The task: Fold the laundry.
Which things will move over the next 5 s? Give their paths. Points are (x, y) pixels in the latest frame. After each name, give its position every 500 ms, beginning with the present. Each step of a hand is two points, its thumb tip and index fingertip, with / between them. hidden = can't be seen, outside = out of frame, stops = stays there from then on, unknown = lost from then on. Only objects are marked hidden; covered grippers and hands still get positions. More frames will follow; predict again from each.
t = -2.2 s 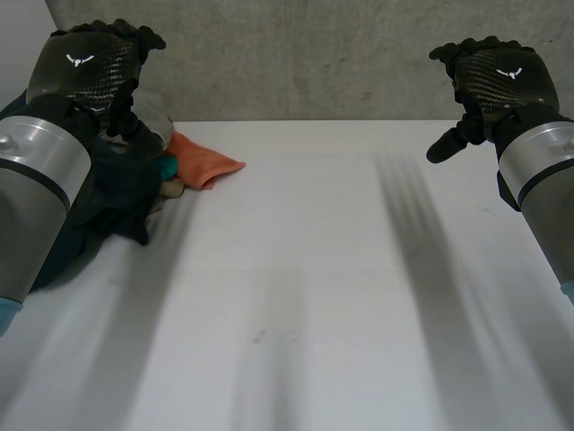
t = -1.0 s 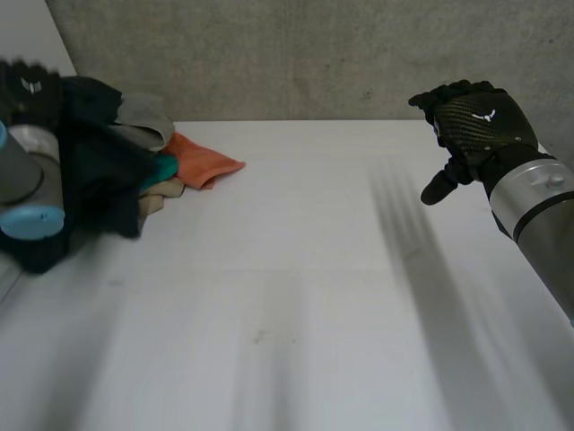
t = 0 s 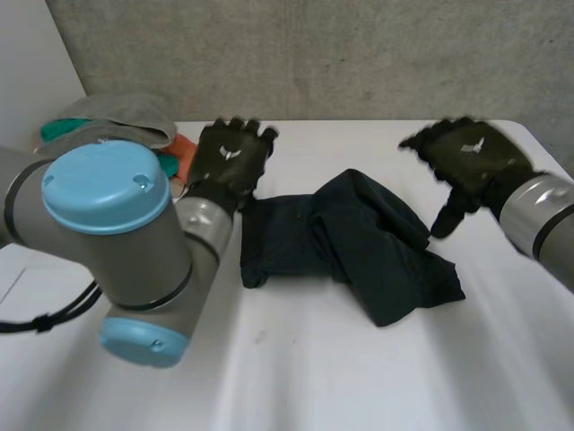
dark green shorts: (352, 244) (328, 217) (311, 204) (340, 247) (337, 247) (340, 230) (343, 227) (339, 243) (334, 258) (329, 187) (335, 147)
left robot hand: (249, 208)/(275, 132) (232, 186)/(242, 141) (293, 157)/(317, 111) (382, 285)/(430, 213) (274, 267)/(304, 205) (245, 219)/(261, 178) (250, 168)/(260, 122) (254, 161)/(266, 96) (232, 247)/(250, 194) (225, 142)/(234, 107) (221, 137)/(227, 99)
right robot hand: (435, 234)/(400, 145) (435, 273)/(391, 193) (460, 261)/(427, 178) (465, 241)/(444, 169) (380, 223)/(360, 177) (359, 172)/(343, 143) (394, 153)/(379, 124) (408, 173)/(393, 146) (403, 205)/(386, 180) (408, 128)/(395, 98) (410, 108)/(399, 76)

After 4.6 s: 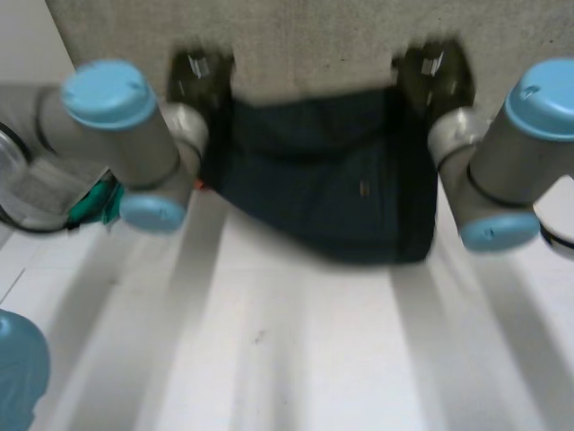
dark green shorts: (327, 169) (336, 142) (344, 234) (349, 307) (345, 306) (342, 304) (338, 304) (334, 304) (339, 309) (348, 281) (356, 234)
left robot hand: (224, 112)/(231, 81) (220, 144)/(226, 103) (243, 249)/(251, 206) (259, 319)/(273, 272) (245, 257)/(272, 210) (228, 259)/(248, 223) (217, 308)/(242, 263) (207, 357)/(236, 302) (211, 397)/(238, 351) (230, 328)/(250, 294) (253, 192)/(266, 152)
right robot hand: (408, 108)/(396, 76) (411, 108)/(400, 76) (449, 236)/(429, 201) (479, 339)/(450, 300) (475, 338)/(440, 295) (472, 332)/(436, 287) (463, 324)/(429, 278) (455, 316)/(421, 269) (481, 345)/(445, 296) (485, 301)/(457, 260) (460, 218)/(447, 188)

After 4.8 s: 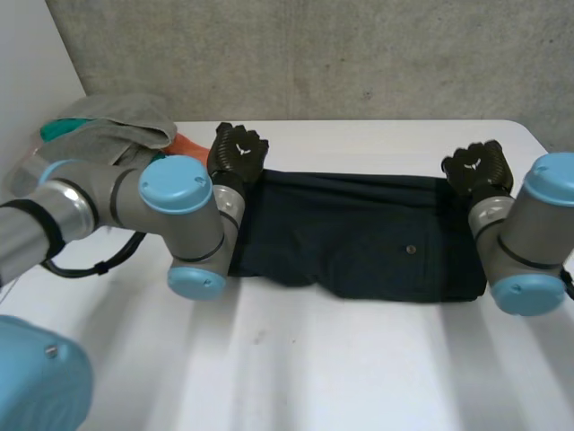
dark green shorts: (357, 233) (355, 236) (357, 238) (368, 241) (357, 259) (356, 269) (355, 268) (410, 232) (480, 187) (523, 179) (525, 183)
left robot hand: (253, 189)/(264, 162) (253, 198)/(269, 137) (251, 205)/(272, 116) (240, 209)/(262, 110) (303, 201)/(330, 116) (311, 284)/(328, 219) (327, 225)/(377, 156) (345, 212)/(406, 125) (361, 220)/(426, 115) (353, 203)/(410, 95) (228, 135)/(238, 42)
right robot hand: (459, 199)/(446, 172) (461, 246)/(449, 212) (439, 277)/(429, 239) (327, 247)/(318, 215) (403, 236)/(386, 161) (406, 277)/(387, 208) (424, 307)/(403, 231) (471, 263)/(455, 199) (525, 202)/(515, 157) (570, 202)/(563, 166) outside

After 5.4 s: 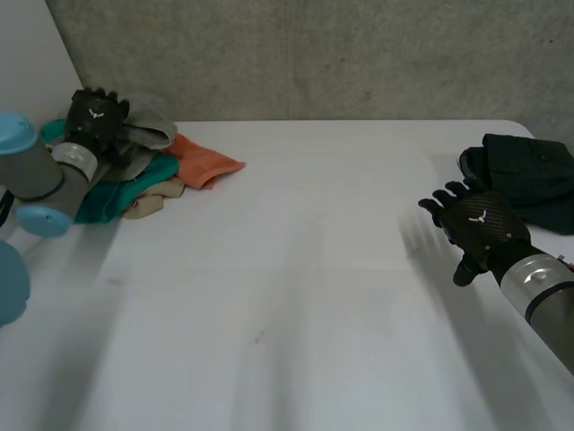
grey towel: (94, 151) (121, 63) (313, 263) (347, 302) (345, 301) (345, 290) (316, 269) (291, 251) (282, 235) (276, 204) (293, 144)
left robot hand: (122, 163)/(126, 104) (126, 13)/(135, 0) (290, 214)/(314, 161) (289, 296)/(303, 218) (305, 350)/(323, 264) (319, 337)/(339, 270) (250, 212)/(260, 172) outside outside outside (151, 86)/(151, 61)
right robot hand: (459, 282)/(420, 203) (467, 269)/(430, 187) (481, 253)/(454, 167) (434, 248)/(389, 178) (422, 268)/(370, 205) (421, 286)/(384, 238) (403, 316)/(365, 276) (376, 322)/(342, 278) (344, 303)/(325, 256) (353, 206)/(341, 166) (442, 122)/(429, 87)

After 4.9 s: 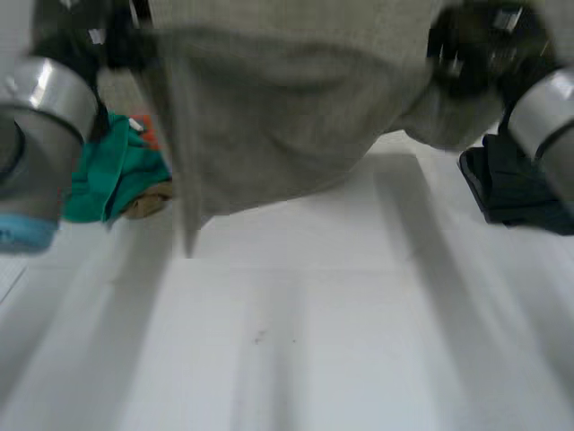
grey towel: (287, 121) (318, 235) (321, 227) (333, 201) (341, 162) (314, 133) (332, 292) (329, 272) (327, 260) (329, 259) (360, 269)
left robot hand: (145, 56)/(143, 31) (175, 208)/(179, 180) (164, 178)/(169, 154) (121, 172)/(126, 147) (133, 81)/(140, 52) (157, 148)/(160, 121) (121, 355)/(151, 319) (166, 267)/(189, 221) (189, 223)/(210, 159) (187, 236)/(210, 152) (179, 224)/(200, 135)
right robot hand: (444, 88)/(432, 58) (432, 260)/(414, 203) (458, 271)/(444, 224) (547, 186)/(525, 154) (525, 103)/(507, 70) (471, 153)/(462, 121) (534, 321)/(502, 295) (488, 241)/(466, 202) (479, 233)/(459, 188) (509, 277)/(489, 245) (490, 217)/(470, 181)

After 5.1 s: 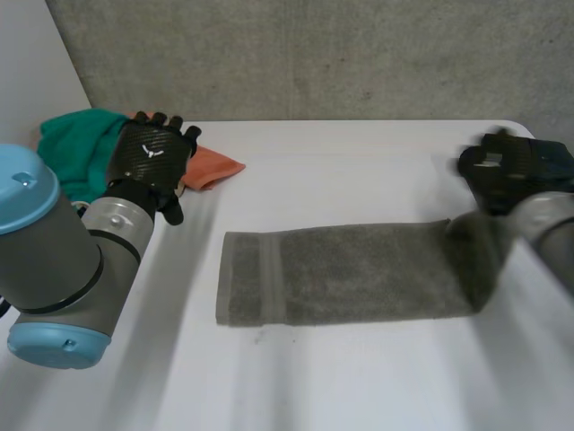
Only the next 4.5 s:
grey towel: (368, 271) (307, 274) (298, 277) (289, 280) (288, 284) (283, 287) (282, 284) (280, 277) (430, 106) (525, 160)
left robot hand: (176, 222)/(197, 130) (176, 224)/(196, 130) (183, 217)/(202, 120) (189, 210)/(207, 110) (275, 266)/(291, 177) (255, 275)/(275, 190) (275, 220)/(320, 126) (304, 225)/(363, 128) (313, 159)/(372, 40) (326, 187)/(387, 75)
right robot hand: (484, 205)/(465, 166) (260, 274)/(244, 244) (273, 289)/(240, 232) (285, 304)/(236, 219) (349, 282)/(329, 205) (322, 323)/(292, 249) (318, 333)/(283, 260) (296, 312)/(272, 263) (453, 103)/(439, 54) (561, 189)/(547, 150)

